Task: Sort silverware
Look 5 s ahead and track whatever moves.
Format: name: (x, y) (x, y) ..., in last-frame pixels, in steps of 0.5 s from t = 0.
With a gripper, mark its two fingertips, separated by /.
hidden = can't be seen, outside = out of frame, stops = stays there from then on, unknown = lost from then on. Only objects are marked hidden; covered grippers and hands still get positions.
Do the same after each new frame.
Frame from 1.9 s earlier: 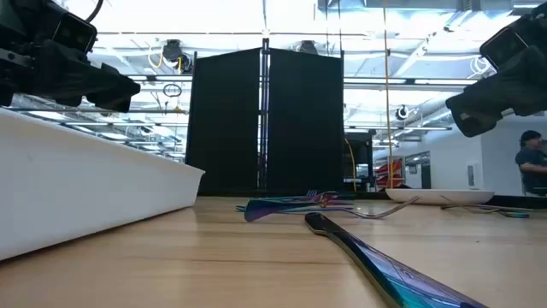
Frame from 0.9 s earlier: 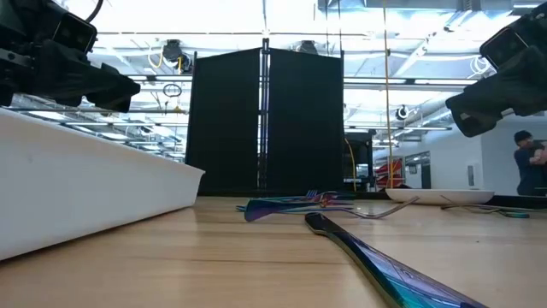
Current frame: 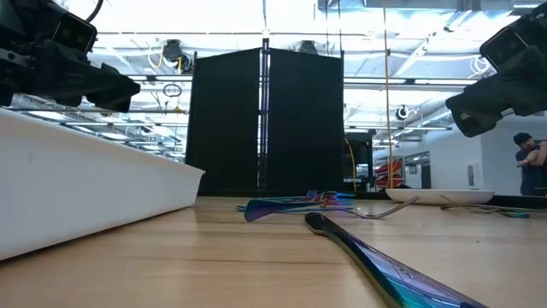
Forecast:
robot's left gripper: (144, 79)/(124, 71) (144, 79)/(124, 71) (144, 79)/(124, 71) (146, 71)/(126, 65) outside outside outside outside (187, 62)/(197, 51) (164, 133)/(176, 129) (174, 123)/(184, 117)
robot's right gripper: (463, 94)/(450, 103) (463, 94)/(450, 103) (455, 71)/(443, 84) outside/(401, 3) outside/(362, 4) outside/(321, 4) (305, 21)/(308, 33) (303, 46)/(305, 54) (298, 78)/(301, 85) (288, 123)/(291, 127) (295, 160)/(295, 162)

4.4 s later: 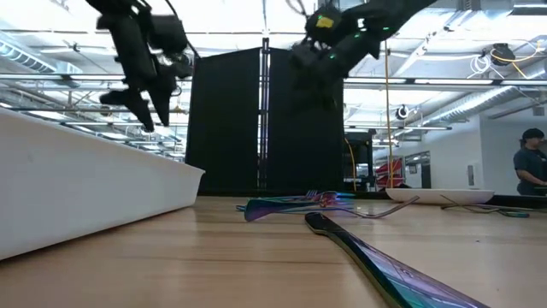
iridescent table knife: (299, 199) (299, 199) (299, 199) (299, 199) (299, 199) (299, 199) (299, 199) (299, 199) (299, 191) (305, 157) (312, 99)
robot's left gripper: (159, 128)/(171, 123) (174, 125)/(184, 119) (175, 123)/(184, 116) (181, 120)/(191, 113) (186, 118)/(195, 111) (186, 118)/(195, 111) (186, 118)/(195, 111) (186, 118)/(195, 111) (186, 118)/(195, 111) (186, 118)/(195, 111) (190, 115)/(199, 107)
robot's right gripper: (283, 111)/(286, 116) (297, 156)/(297, 158) (299, 175)/(298, 176) (309, 191)/(307, 191) (315, 192)/(313, 192) (303, 180)/(301, 180) (307, 188)/(305, 188) (310, 201)/(308, 200) (307, 196)/(307, 196) (299, 156)/(299, 156) (308, 91)/(308, 91)

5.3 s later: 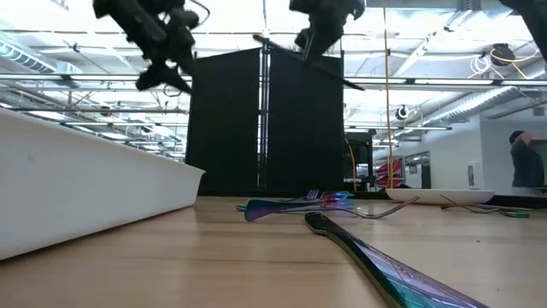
iridescent table knife: (308, 62) (219, 46) (130, 29) (41, 12) (29, 76) (23, 102) (21, 104) hidden hidden hidden hidden
robot's left gripper: (197, 85)/(205, 73) (162, 43)/(173, 27) (118, 31)/(124, 13) (101, 43)/(106, 24) (113, 45)/(119, 26) (117, 47)/(124, 29) (119, 44)/(126, 25) (122, 39)/(127, 20) (131, 21)/outside (132, 16)/outside (159, 18)/outside
robot's right gripper: (307, 59)/(306, 59) outside outside outside outside outside outside outside outside outside outside

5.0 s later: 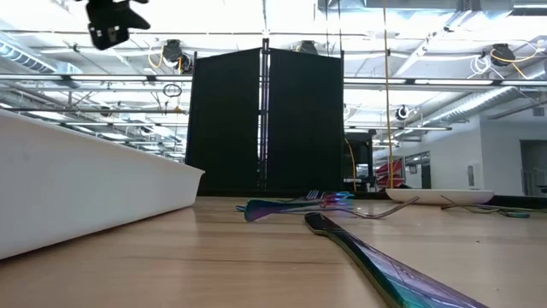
robot's left gripper: (159, 18)/outside outside outside (187, 6)/outside outside outside (222, 47)/(219, 31) (222, 53)/(215, 38) stops
robot's right gripper: outside (496, 35)/(497, 43) (532, 148)/(542, 148) (507, 153)/(518, 153) (468, 160)/(479, 161) (471, 173)/(482, 173) (486, 190)/(499, 190) (493, 209)/(506, 210) (507, 208)/(511, 208) (501, 207)/(505, 207) (506, 200)/(510, 200)

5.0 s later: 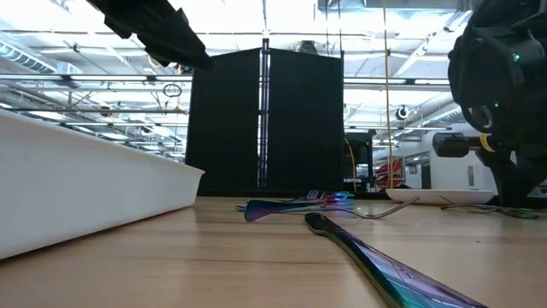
iridescent fork: (490, 209) (490, 209) (490, 209) (493, 210) (495, 210) (482, 209) (469, 209) (462, 209) (463, 209) (465, 209) (440, 208)
iridescent fork: (499, 208) (499, 208) (499, 208) (499, 208) (499, 208) (495, 208) (490, 209) stops
robot's right gripper: (506, 200)/(510, 200) (496, 199)/(505, 199) (487, 208)/(512, 211) (507, 214)/(521, 215) (504, 215)/(518, 216) (507, 209)/(507, 209) (478, 208)/(478, 208) (474, 175)/(474, 175) (471, 194)/(471, 194) (420, 204)/(420, 204) (381, 183)/(381, 183)

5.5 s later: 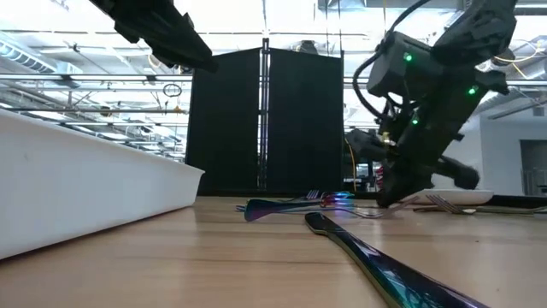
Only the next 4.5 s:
iridescent fork: (415, 206) (391, 206) (388, 206) (398, 206) (413, 207) (444, 209) (474, 211) (480, 211) stops
iridescent fork: (487, 209) (490, 208) (490, 207) (489, 208) (486, 209) (481, 210) (475, 210) stops
robot's left gripper: (227, 60)/(222, 47) (242, 89)/(241, 81) (246, 105)/(247, 98) (246, 103)/(246, 95) (245, 100)/(245, 91) (247, 100)/(246, 91) (268, 88)/(266, 79) (345, 135)/(344, 129) (367, 157)/(369, 155) (363, 157)/(366, 156)
robot's right gripper: (378, 204)/(378, 204) (309, 205)/(309, 205) (337, 179)/(337, 179) (365, 203)/(365, 203) (416, 212)/(416, 212) (436, 172)/(436, 172) (454, 192)/(454, 192) (453, 191)/(453, 191) (454, 204)/(454, 204) (444, 197)/(444, 197)

